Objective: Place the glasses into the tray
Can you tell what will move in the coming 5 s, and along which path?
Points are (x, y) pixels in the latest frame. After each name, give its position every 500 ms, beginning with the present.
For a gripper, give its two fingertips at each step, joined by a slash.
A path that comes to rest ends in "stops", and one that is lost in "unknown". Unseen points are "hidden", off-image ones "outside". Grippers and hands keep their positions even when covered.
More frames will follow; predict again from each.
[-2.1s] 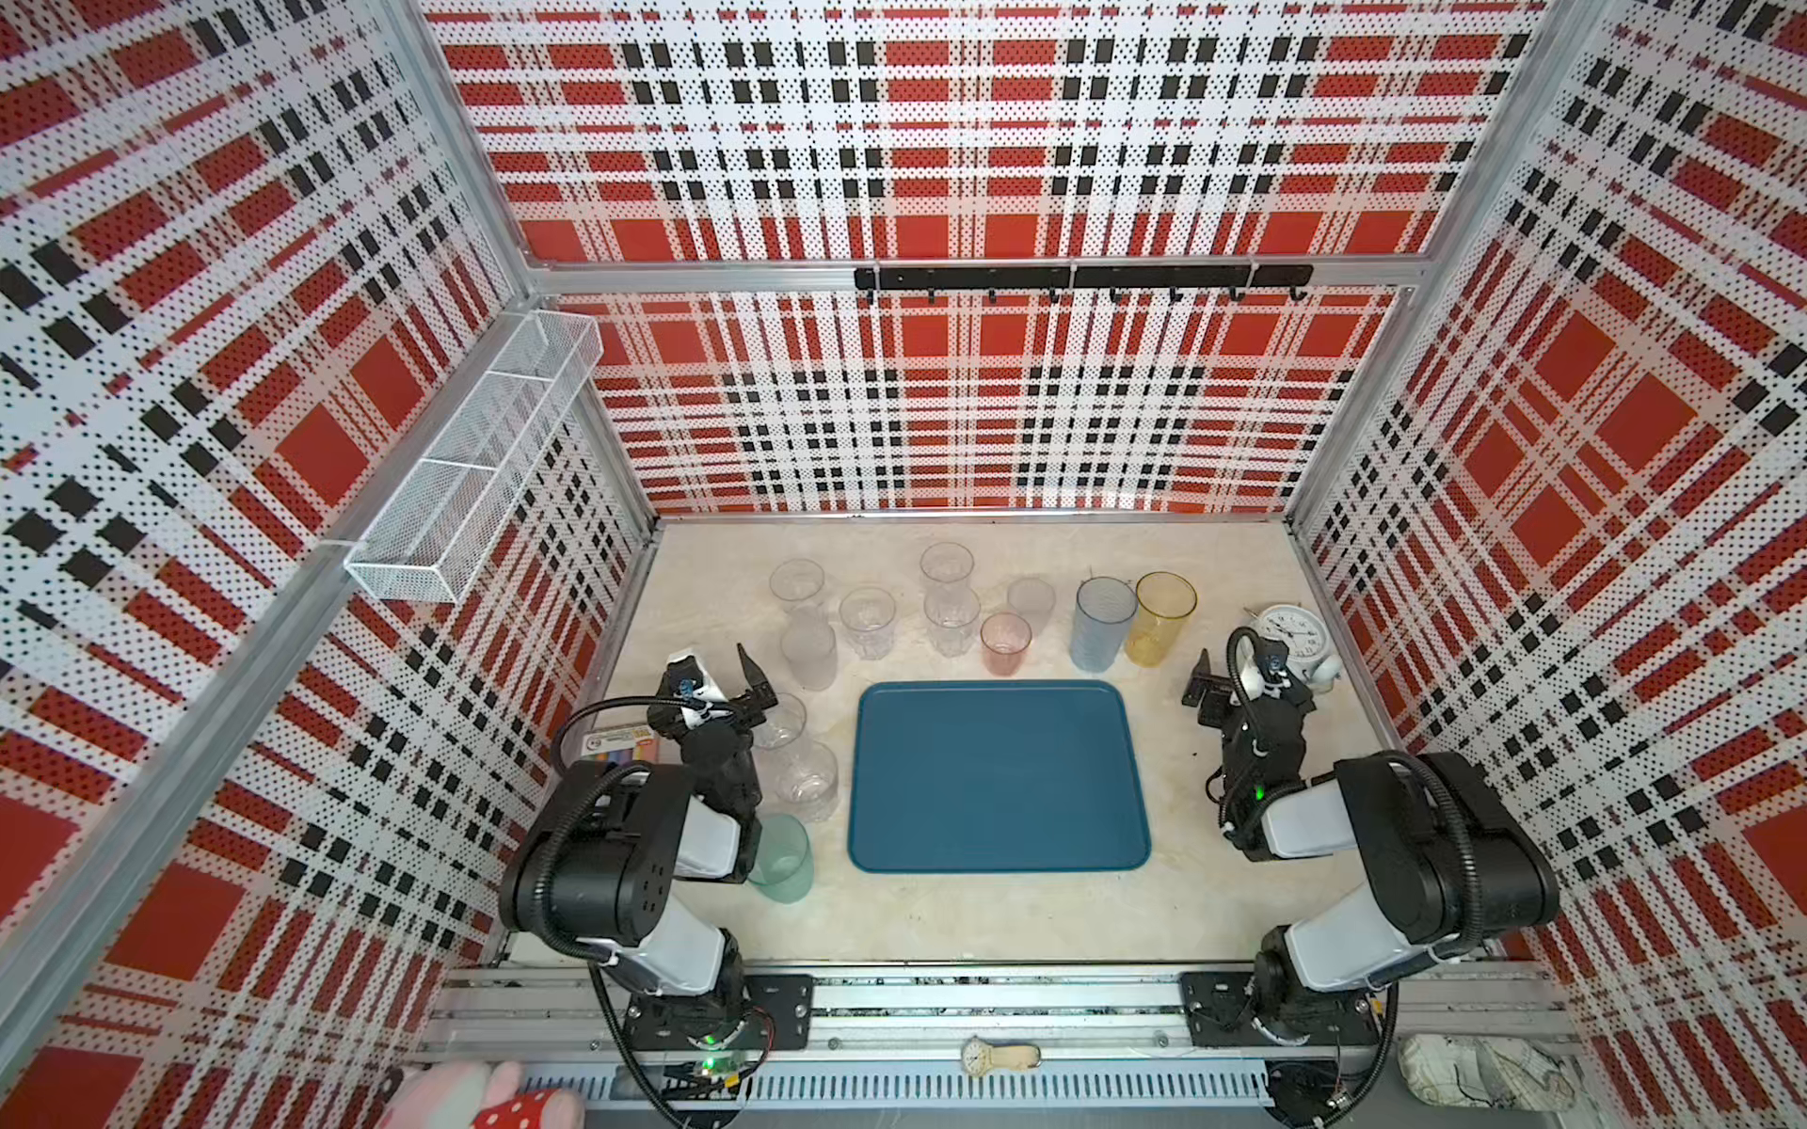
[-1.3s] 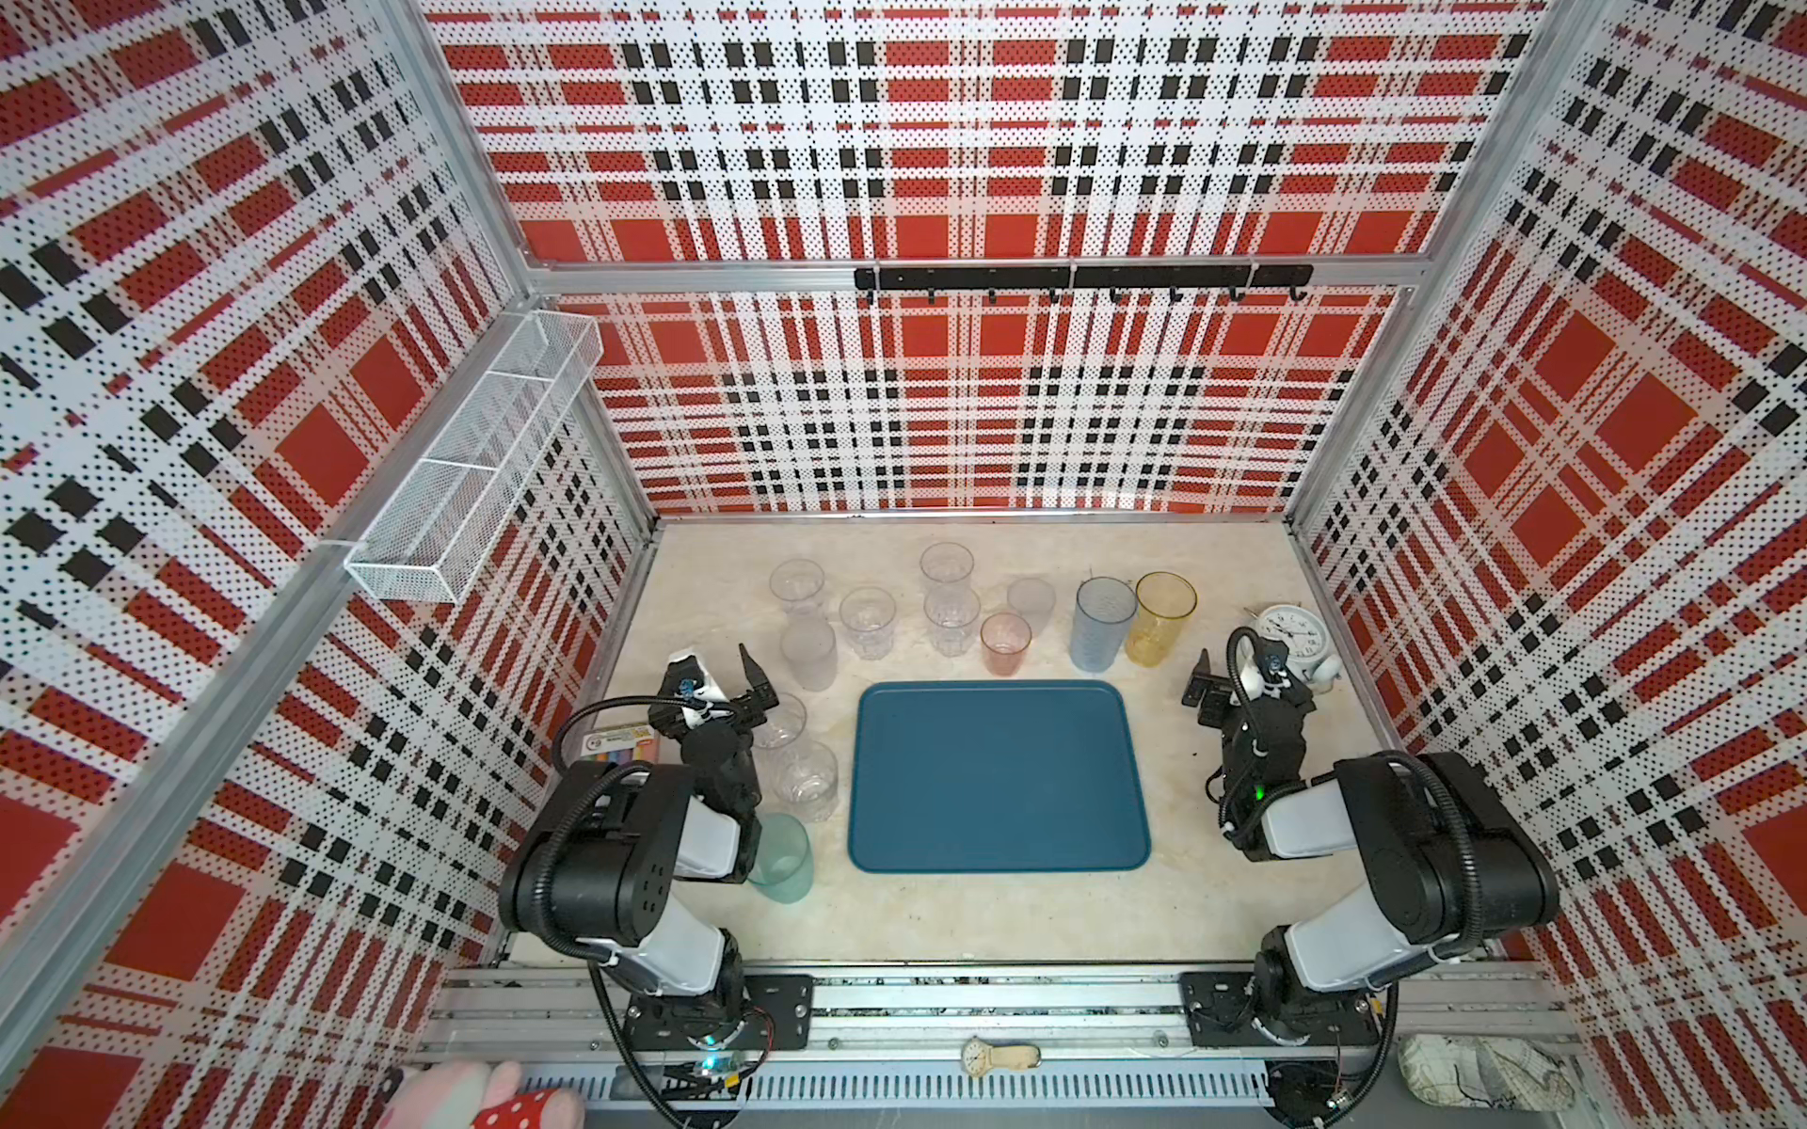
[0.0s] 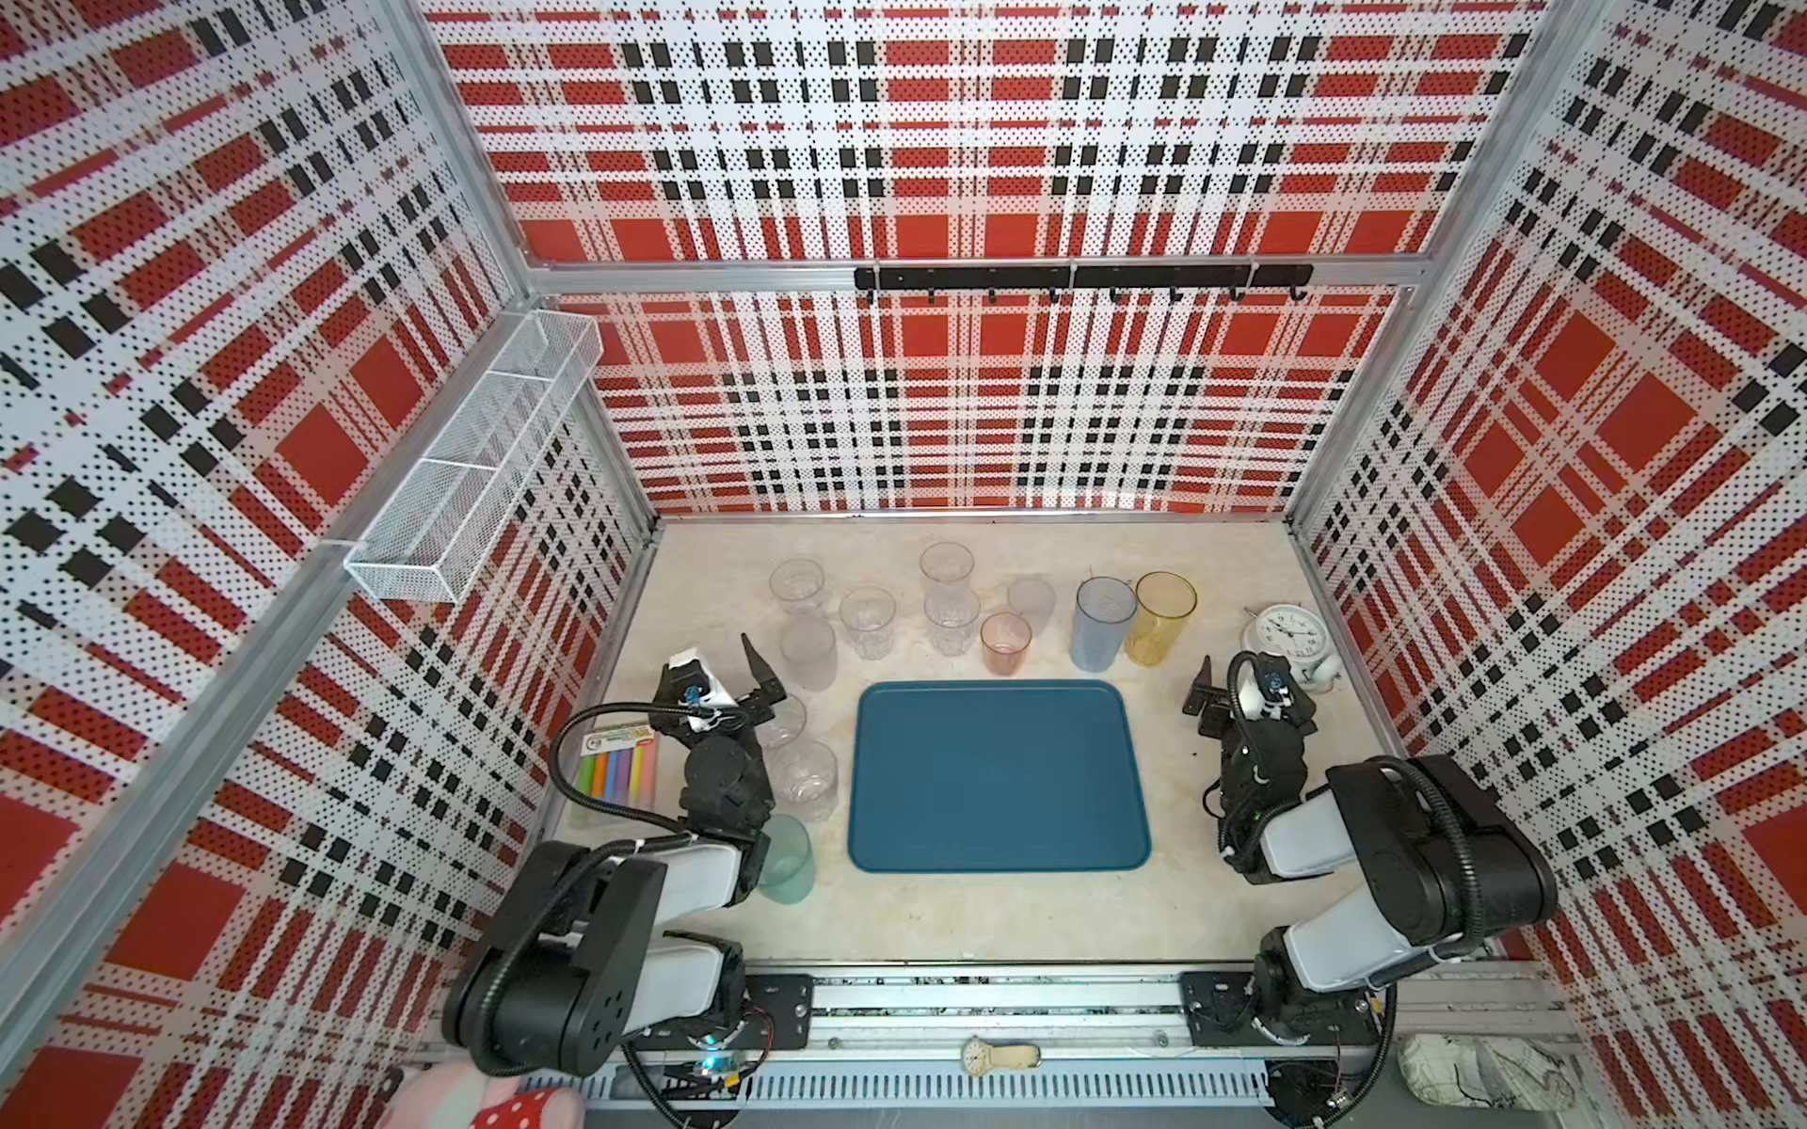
blue glass: (1101, 624) (1101, 624) (1101, 624) (1101, 624) (1101, 624) (1101, 624) (1101, 624) (1101, 624) (1101, 624) (1098, 616) (1098, 586)
robot's left gripper: (668, 668)/(743, 639) (658, 685)/(732, 650) (633, 660)/(702, 611) (634, 647)/(688, 601) (698, 654)/(757, 621) (673, 658)/(726, 621) (724, 641)/(785, 613) (805, 633)/(870, 618) stops
robot's right gripper: (1206, 661)/(1280, 675) (1225, 631)/(1305, 651) (1205, 597)/(1259, 629) (938, 656)/(992, 660) (814, 739)/(852, 726) (831, 751)/(867, 736) (997, 618)/(1039, 616) (1077, 566)/(1121, 565) (1066, 591)/(1100, 589) (1073, 610)/(1083, 609) (1073, 600)/(1078, 599)

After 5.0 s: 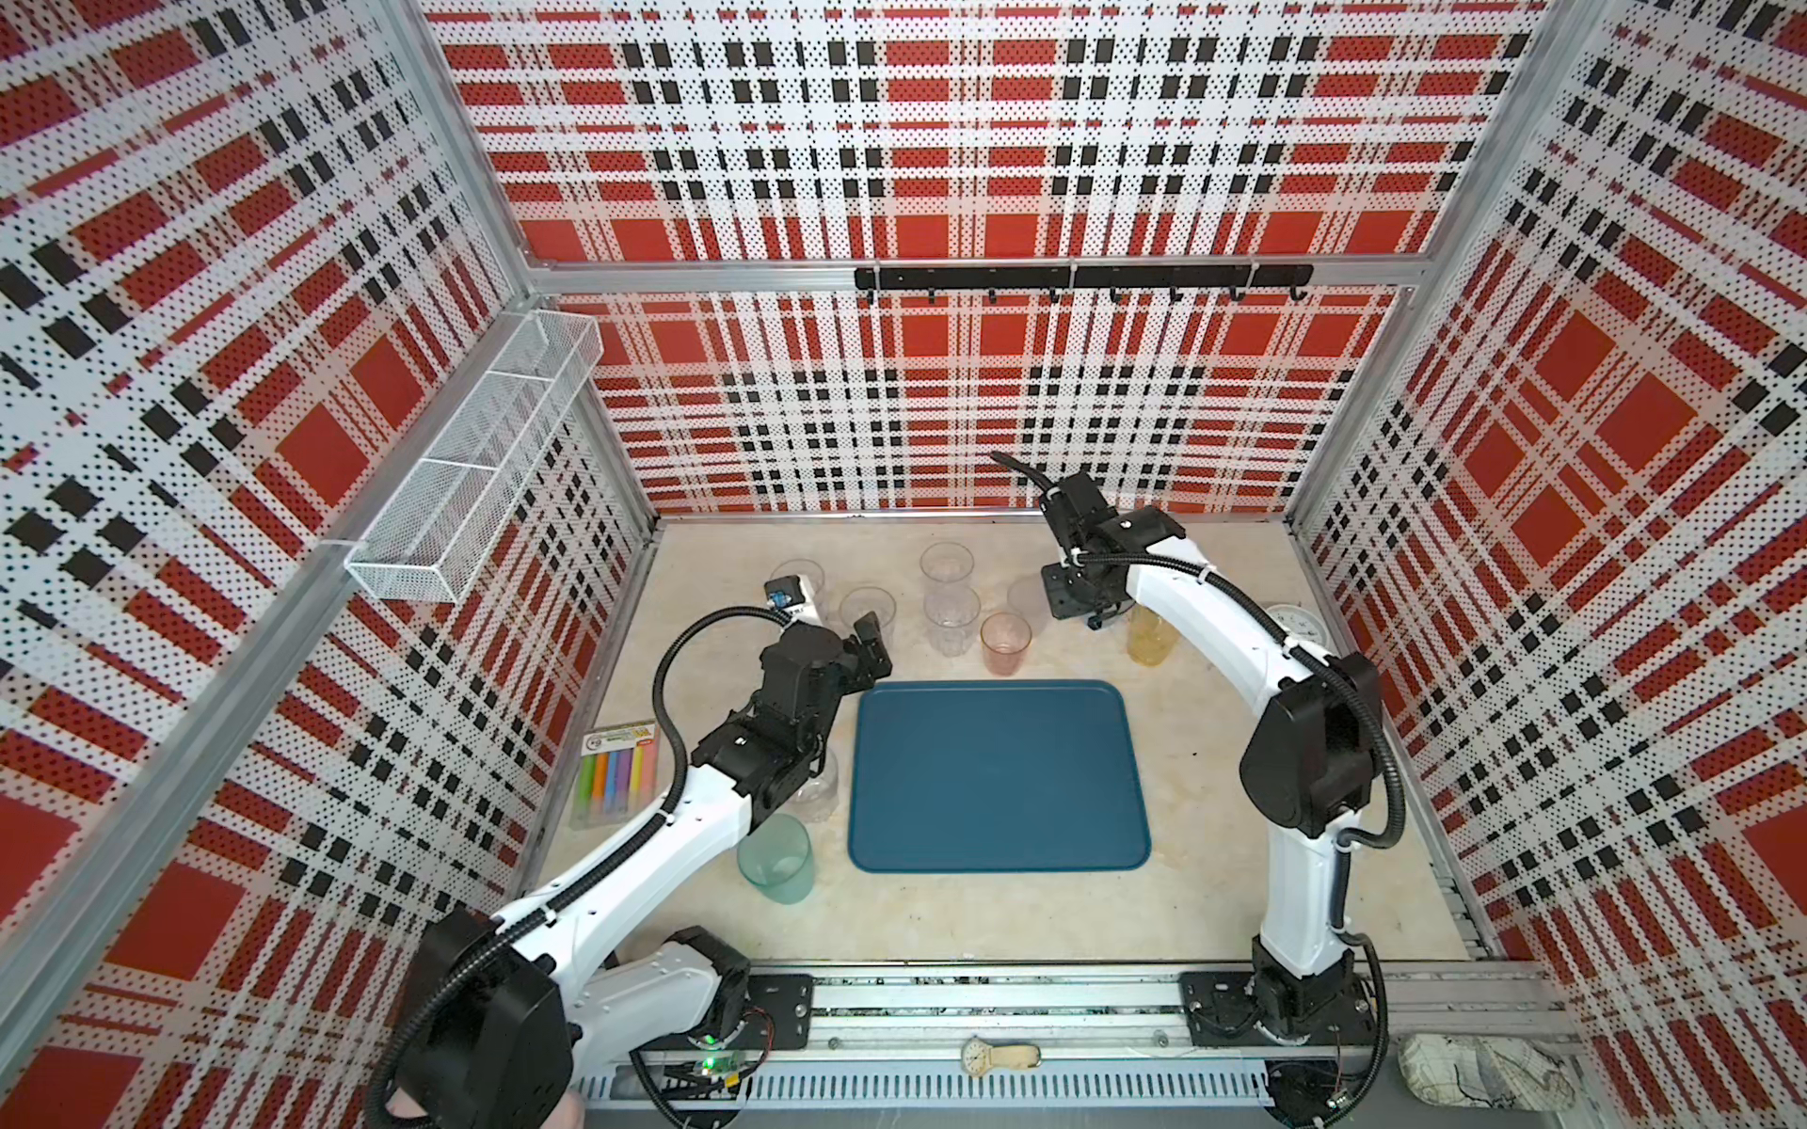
blue glass: (1098, 584) (998, 622) (894, 672) (883, 677) (880, 679) (878, 683) (878, 683) hidden hidden hidden (878, 683)
robot's left gripper: (810, 635)/(874, 618) (736, 632)/(793, 604) (707, 645)/(763, 612) (711, 649)/(766, 615) (718, 649)/(774, 616) (740, 647)/(796, 618) (799, 623)/(868, 606) (898, 633)/(975, 638) (887, 629)/(964, 633) (867, 629)/(943, 628) (850, 625)/(926, 619)
robot's right gripper: (1072, 597)/(1077, 596) (946, 639)/(951, 636) (879, 698)/(883, 695) (869, 705)/(876, 700) (857, 704)/(879, 689) (839, 675)/(870, 656) (979, 583)/(1011, 579) (1209, 584)/(1244, 603) (1184, 592)/(1213, 612) (1175, 608)/(1189, 618) (1186, 623)/(1189, 624)

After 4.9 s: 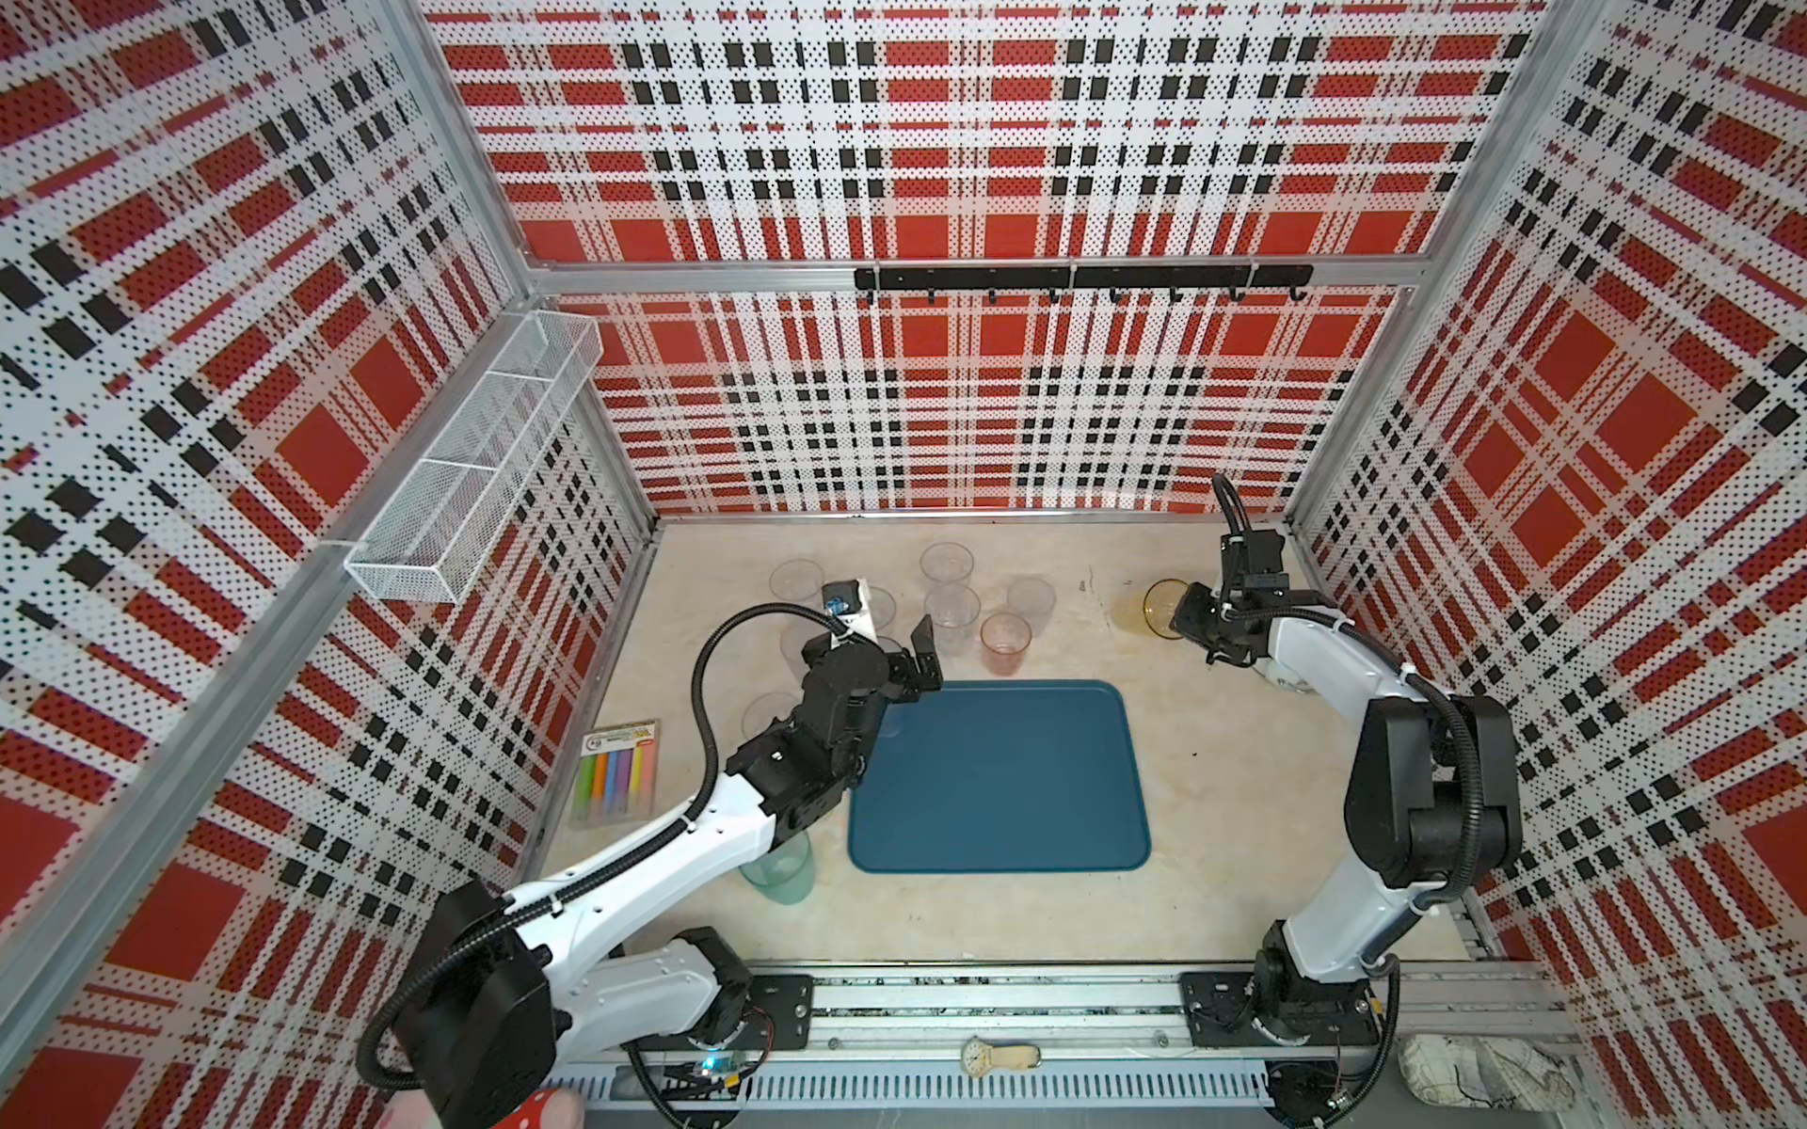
yellow glass: (1152, 607) (1132, 606) (1010, 699) (946, 747) (928, 748) (917, 750) (897, 731) (889, 733) stops
robot's left gripper: (851, 626)/(927, 620) (803, 616)/(878, 601) (768, 627)/(840, 607) (765, 644)/(835, 623) (770, 646)/(838, 626) (773, 648)/(841, 628) (774, 648)/(842, 628) (774, 647)/(842, 627) (773, 647)/(841, 627) (729, 650)/(797, 621) (643, 693)/(710, 646)
robot's right gripper: (1184, 622)/(1188, 624) (1161, 598)/(1165, 598) (1036, 692)/(1039, 690) (970, 727)/(974, 725) (947, 725)/(959, 719) (932, 731)/(942, 729) (912, 708)/(928, 705) (905, 715)/(921, 713) (893, 719)/(914, 717) (907, 692)/(936, 688) (816, 770)/(848, 755)

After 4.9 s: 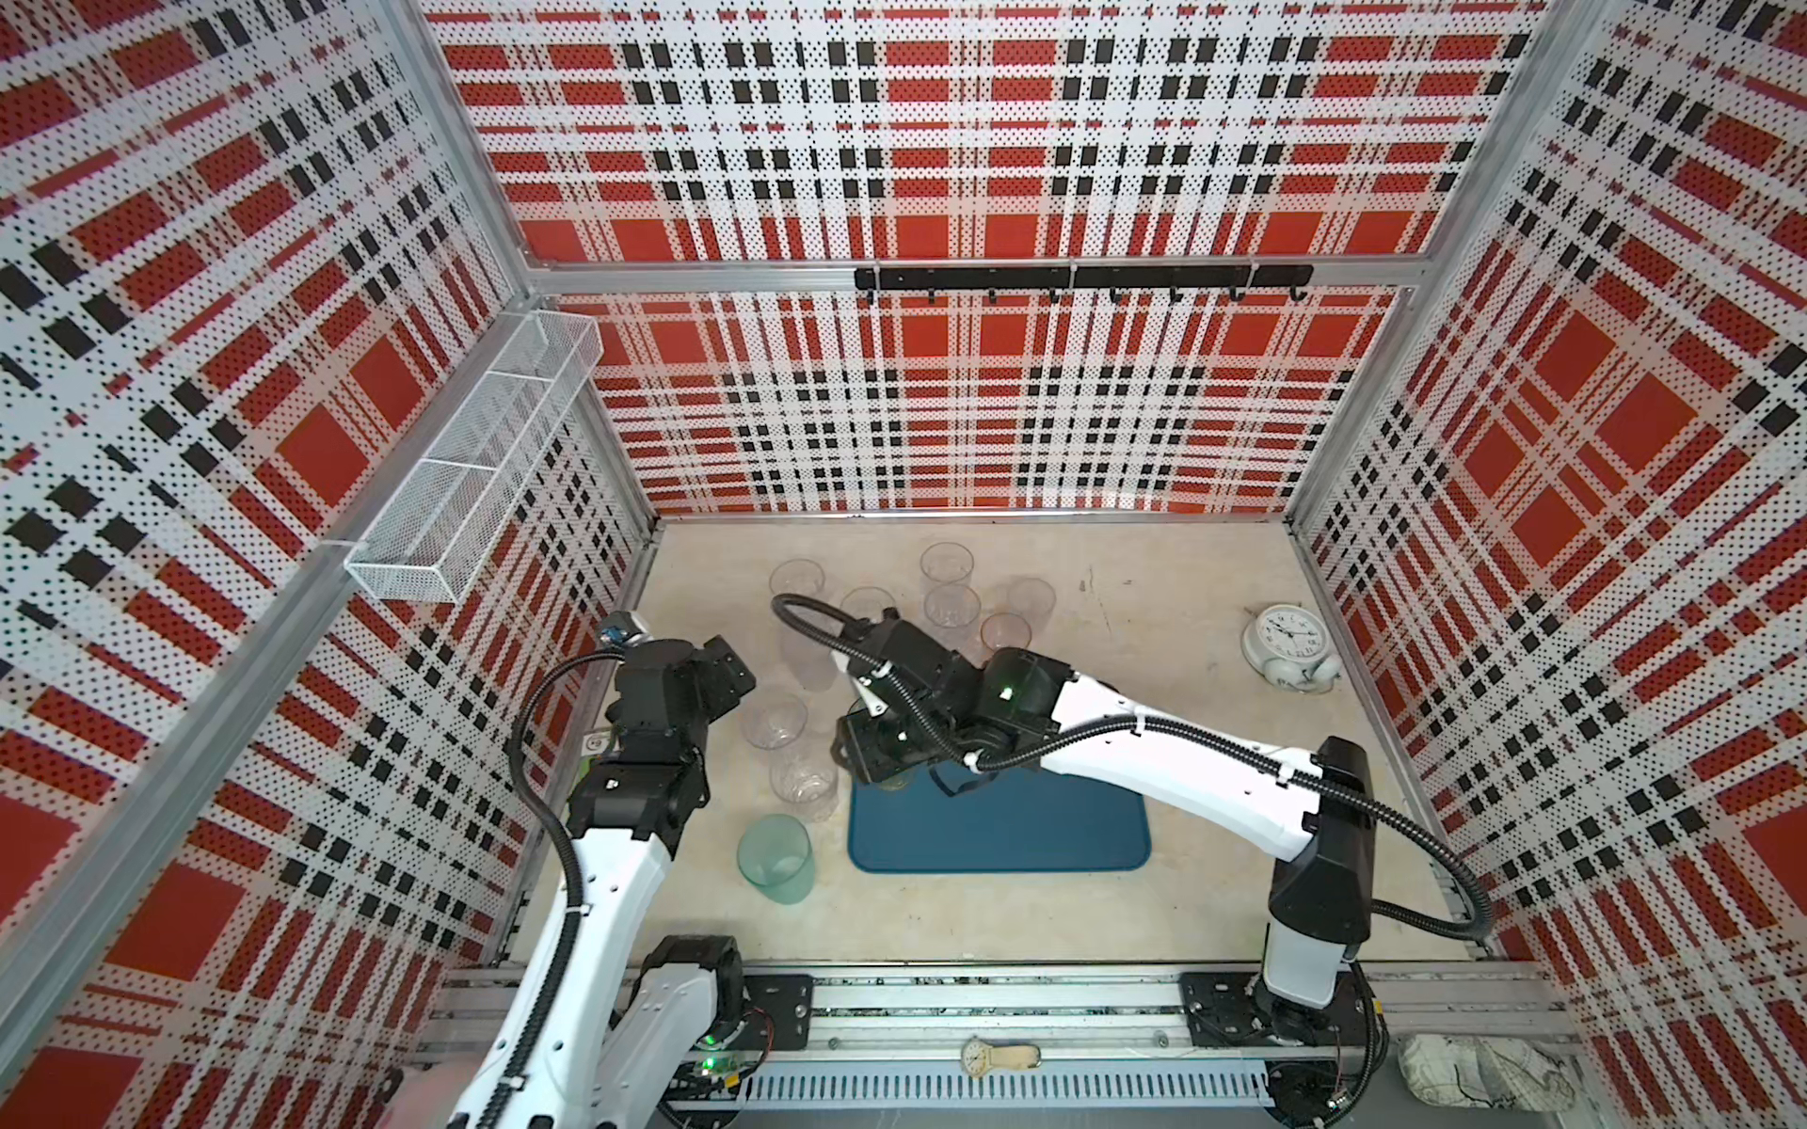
green frosted glass: (776, 858) (776, 858) (774, 859) (772, 865) (791, 867) (834, 851) (884, 830) stops
robot's left gripper: (655, 689)/(723, 645) (611, 697)/(676, 643) (607, 698)/(672, 644) (606, 698)/(672, 644) (603, 694)/(669, 640) (606, 687)/(673, 636) (679, 670)/(751, 631) (675, 667)/(746, 626) (676, 668)/(746, 627) (669, 656)/(743, 617) (712, 689)/(766, 661)
robot's right gripper: (835, 755)/(867, 741) (782, 826)/(816, 806) (785, 853)/(813, 834) (795, 845)/(802, 840) (807, 842)/(810, 840) (867, 810)/(870, 808) (905, 799)/(908, 797) (902, 789)/(905, 785) (892, 795)/(904, 784) (914, 711)/(940, 699) (965, 678)/(992, 673)

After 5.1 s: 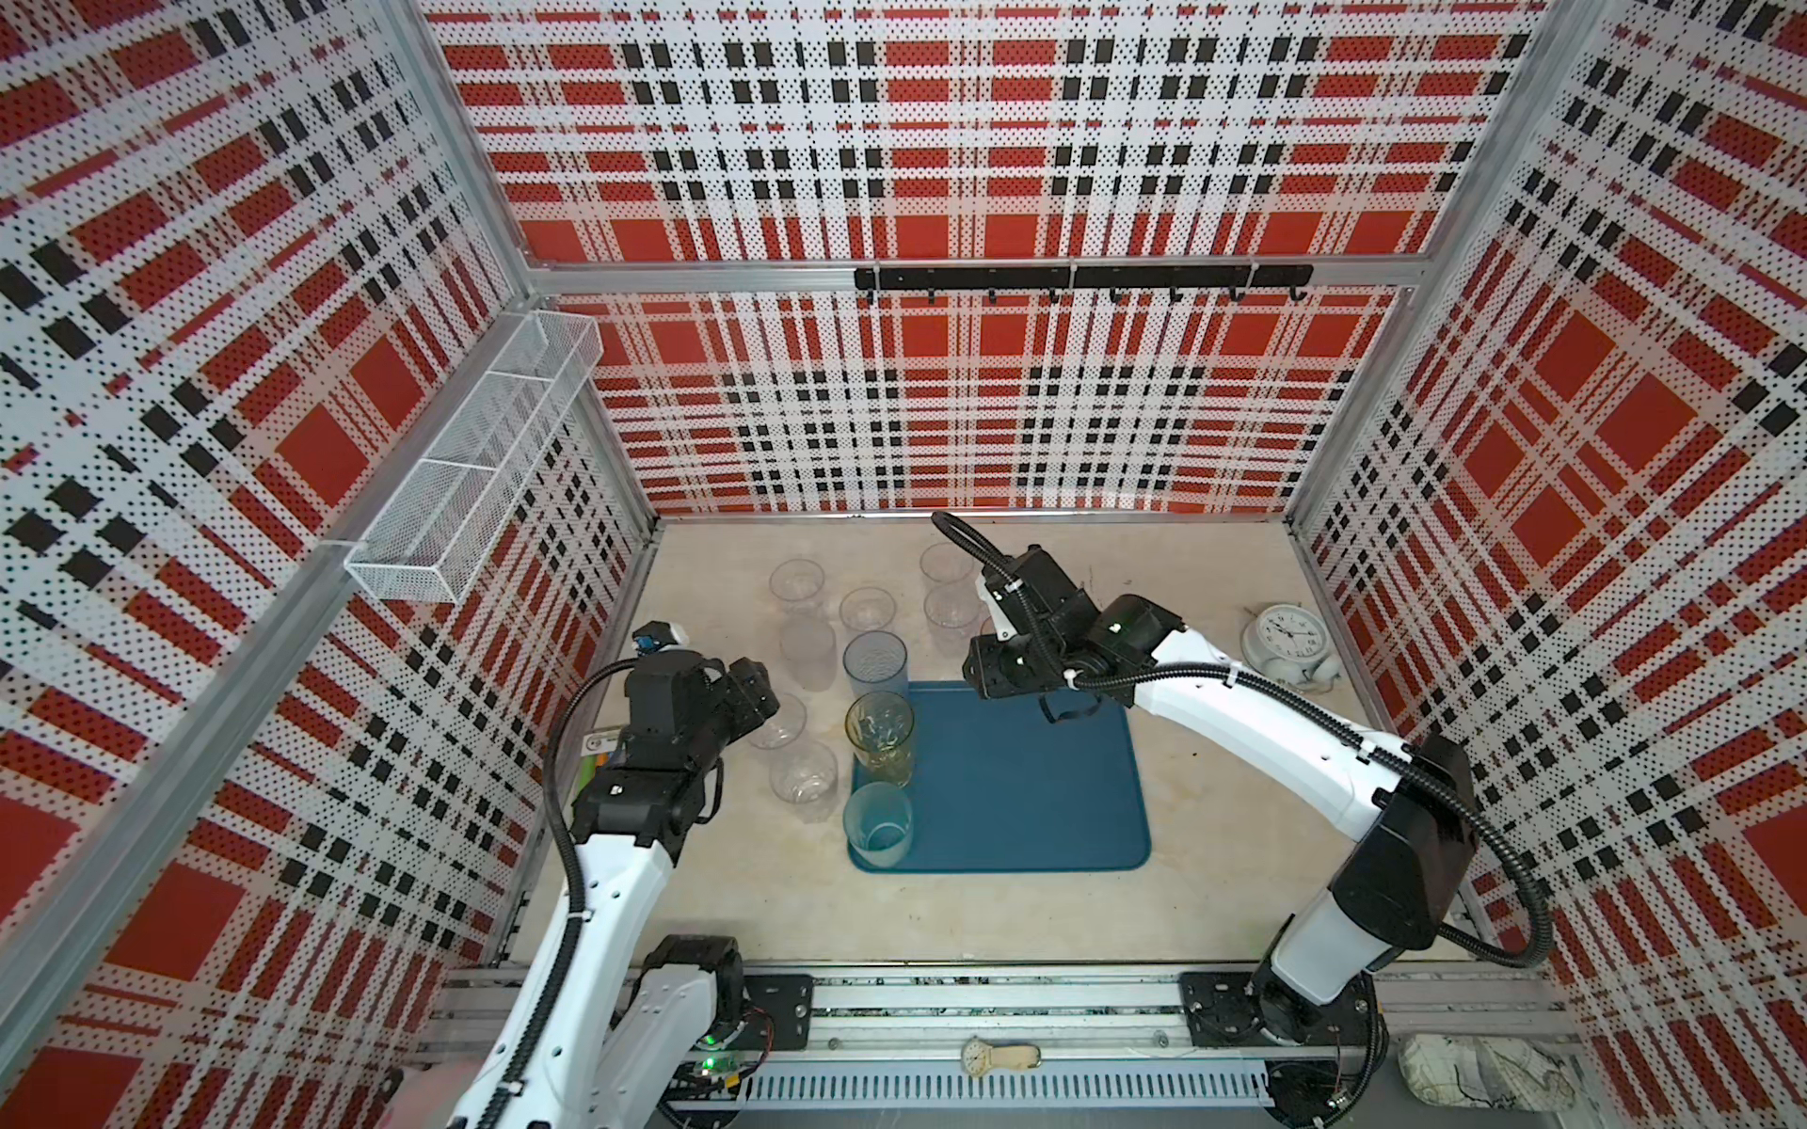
clear faceted glass: (805, 779) (805, 779) (805, 779) (805, 779) (808, 781) (810, 782) (820, 705) (829, 628) (999, 684) (1026, 720) (1023, 741)
robot's left gripper: (715, 699)/(765, 670) (758, 763)/(794, 734) (776, 788)/(809, 763) (756, 767)/(792, 737) (763, 791)/(792, 763) (782, 806)/(795, 793) (778, 774)/(782, 769) (774, 665)/(779, 661) (990, 676)/(995, 675) (997, 724)/(1002, 724) (989, 735)/(1003, 736)
robot's right gripper: (963, 673)/(989, 670) (959, 676)/(984, 672) (950, 673)/(976, 669) (948, 680)/(974, 677) (948, 682)/(975, 679) (953, 683)/(979, 680) (954, 682)/(980, 679) (979, 652)/(1006, 651) (1117, 598)/(1144, 606) (1086, 656)/(1114, 662) (1070, 704)/(1097, 707)

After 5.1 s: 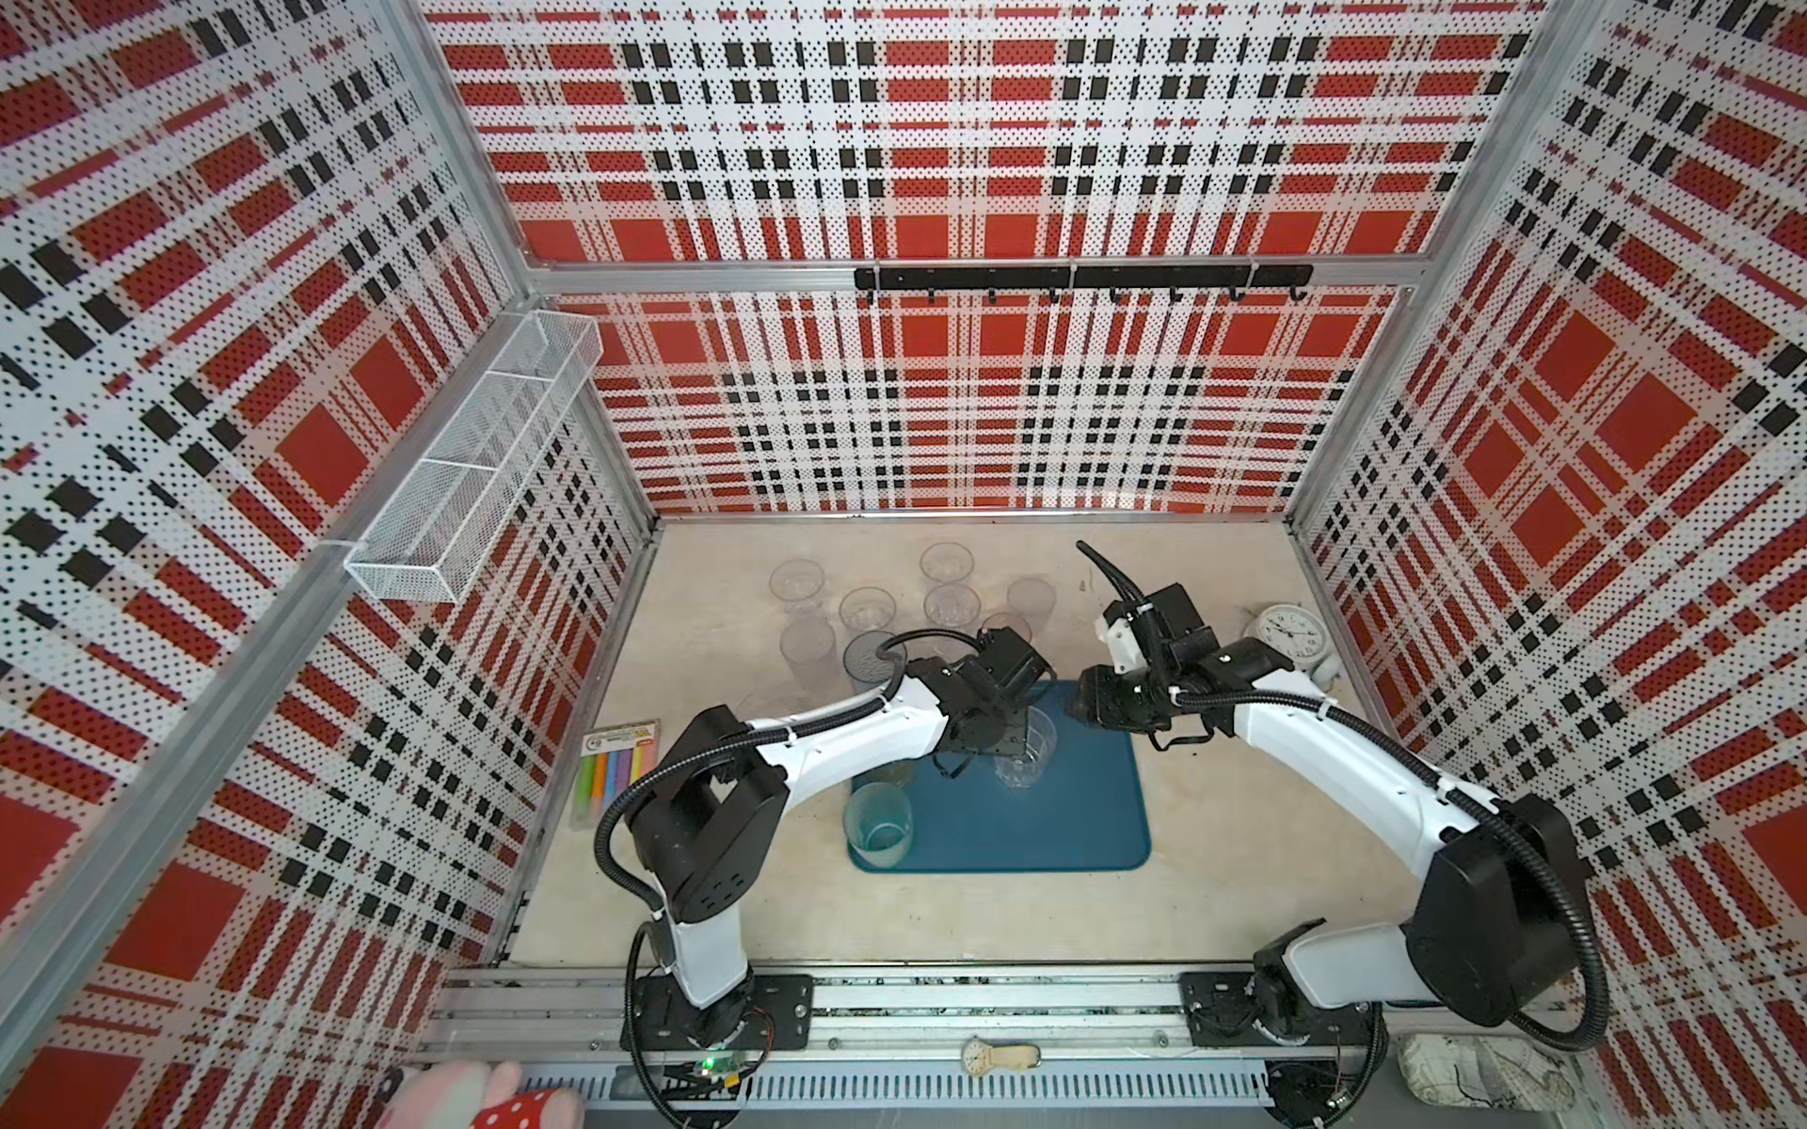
clear faceted glass: (1022, 745) (1019, 745) (1001, 743) (970, 729) (953, 711) stops
robot's left gripper: (989, 731)/(1006, 733) (994, 691)/(1016, 692) (874, 612)/(896, 607) (809, 626)/(831, 619) (755, 641)/(779, 630) (693, 706)/(723, 684) (721, 728)/(749, 704) (724, 733)/(751, 711) (738, 743)/(754, 729) (747, 733)/(751, 730) (740, 703)/(744, 700)
robot's right gripper: (1066, 709)/(1095, 712) (1038, 731)/(1067, 733) (1012, 729)/(1032, 728) (984, 704)/(996, 704) (969, 680)/(981, 681) (959, 667)/(983, 669) (979, 652)/(1004, 656) (978, 666)/(1003, 671) (981, 677)/(1006, 682) stops

